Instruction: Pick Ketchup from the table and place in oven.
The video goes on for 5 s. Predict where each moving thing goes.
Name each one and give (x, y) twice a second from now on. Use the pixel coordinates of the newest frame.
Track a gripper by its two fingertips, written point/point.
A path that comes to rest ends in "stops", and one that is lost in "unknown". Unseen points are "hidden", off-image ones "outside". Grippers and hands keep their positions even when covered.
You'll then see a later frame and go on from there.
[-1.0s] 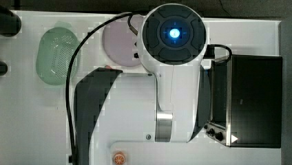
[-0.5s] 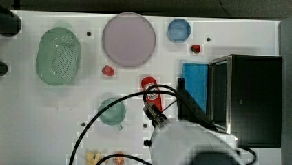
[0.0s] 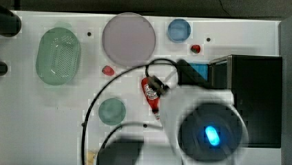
red ketchup bottle: (152, 97) (152, 97) (152, 97) (153, 95) (154, 90) (155, 85) hidden hidden (209, 94) (219, 93) (220, 93)
gripper: (181, 109)/(158, 87) (168, 104)/(146, 99) (168, 97)/(147, 99) (167, 94)/(148, 97) (158, 97)/(146, 100) (159, 91)/(147, 94) (180, 77)/(165, 81) (209, 80)/(196, 83) (210, 89)/(199, 93) (218, 89)/(202, 92) (207, 85)/(190, 86)

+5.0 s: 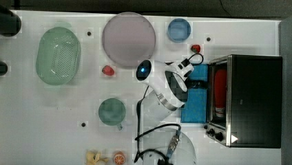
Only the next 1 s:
gripper: (205, 86)/(187, 85) (179, 80)/(160, 68) (173, 87)/(152, 67)

